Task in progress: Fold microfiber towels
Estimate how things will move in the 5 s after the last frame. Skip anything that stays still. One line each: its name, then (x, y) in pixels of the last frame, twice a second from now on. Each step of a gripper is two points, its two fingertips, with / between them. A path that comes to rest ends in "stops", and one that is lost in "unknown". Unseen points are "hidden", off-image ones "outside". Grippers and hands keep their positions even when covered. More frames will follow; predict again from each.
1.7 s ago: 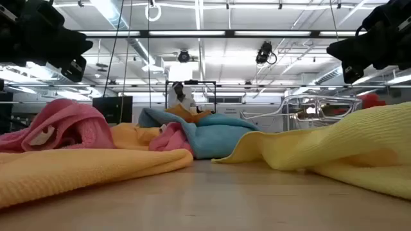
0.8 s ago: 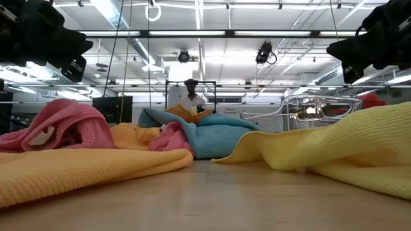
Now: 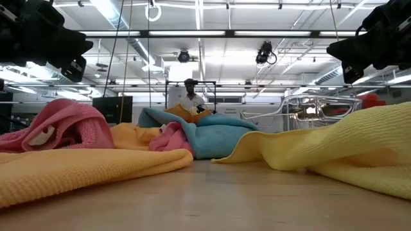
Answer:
pink microfiber towel: (63, 132) (63, 132) (63, 132) (63, 132) (63, 132) (63, 132) (63, 132) (67, 132) (79, 133) (90, 135) (85, 134)
robot's left gripper: (91, 44)/(84, 37) (101, 57)/(96, 51) (104, 67)/(101, 61) (114, 60)/(114, 52) (115, 10)/(114, 3) (141, 18)/(142, 12) (149, 12)/(149, 2) (101, 51)/(102, 36) (41, 126)/(34, 119) (88, 130)/(89, 132) (47, 98)/(41, 89)
robot's right gripper: (328, 50)/(325, 53) (328, 50)/(325, 53) (328, 50)/(325, 53) (328, 50)/(325, 53) (325, 14)/(323, 19) (312, 2)/(311, 6) outside/(268, 1) outside/(249, 4) outside stops

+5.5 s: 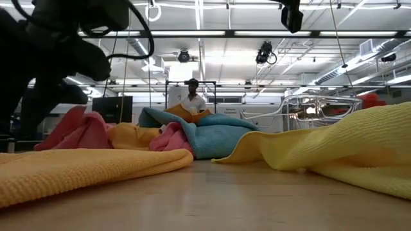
orange microfiber towel: (74, 171) (74, 171) (70, 163) (59, 143) (58, 126) (71, 114) (81, 117) (117, 124) (127, 131) (128, 138) (129, 139)
robot's left gripper: (24, 136)/outside (1, 162)/outside outside outside (42, 60)/(41, 59) (98, 28)/(98, 28) (119, 31)/(119, 31) (161, 14)/(161, 14) (121, 34)/(120, 33) (144, 93)/(143, 93) (128, 72)/(119, 55)
robot's right gripper: outside outside outside (250, 1)/(250, 6) (243, 13)/(243, 19) (223, 12)/(223, 18) (203, 10)/(203, 18) (194, 6)/(196, 18) outside/(197, 12) (208, 2)/(209, 15) (236, 6)/(237, 15)

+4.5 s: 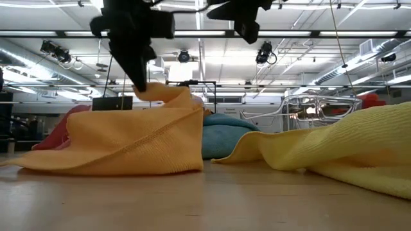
orange microfiber towel: (128, 138) (129, 139) (130, 140) (129, 140) (129, 140) (113, 133) (87, 119) (77, 116) (76, 117) (96, 97) (123, 83)
robot's left gripper: (144, 93)/(143, 93) (128, 72)/(119, 55) (69, 56)/(26, 35) (30, 117)/outside (29, 181)/outside outside outside outside outside outside outside
robot's right gripper: (208, 2)/(209, 15) (236, 6)/(237, 15) (229, 20)/(231, 30) (229, 9)/(231, 20) outside outside outside/(234, 3) (234, 88)/(217, 98) (237, 173)/(219, 164) (242, 157)/(240, 157) outside

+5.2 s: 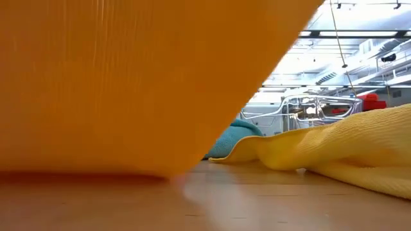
orange microfiber towel: (132, 82) (177, 96) (154, 92) (159, 84) (174, 70) (172, 56) (162, 63) (162, 79) (182, 97) (202, 114) (190, 125)
robot's right gripper: outside outside outside outside outside outside outside outside outside outside (286, 26)/(284, 27)

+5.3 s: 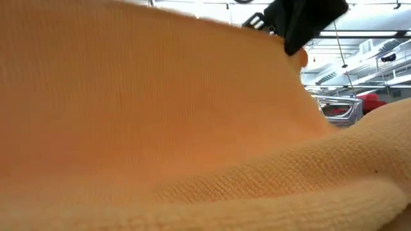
orange microfiber towel: (183, 132) (196, 151) (218, 163) (230, 173) (227, 178) stops
robot's right gripper: (291, 56)/(289, 57) (292, 71)/(289, 72) (275, 70)/(272, 70) (262, 98)/(260, 98) (255, 124)/(253, 125) (255, 140)/(247, 140) (259, 126)/(249, 129) (258, 66)/(248, 74) (260, 29)/(251, 40) (265, 24)/(256, 37) (265, 24)/(256, 37)

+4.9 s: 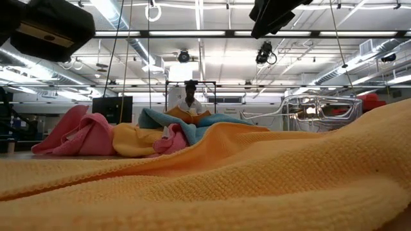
orange microfiber towel: (225, 180) (225, 180) (225, 180) (220, 177) (216, 174) (220, 177) (216, 176) stops
robot's left gripper: outside outside outside outside outside outside outside outside (67, 82)/(34, 48) (13, 92)/outside outside
robot's right gripper: (266, 24)/(256, 37) (261, 20)/(253, 34) (260, 19)/(252, 33) (258, 20)/(250, 34) (260, 18)/(251, 32) (257, 12)/(248, 28) (263, 5)/(253, 22) (262, 4)/(253, 21) outside/(246, 14) outside/(244, 15) outside/(243, 15)

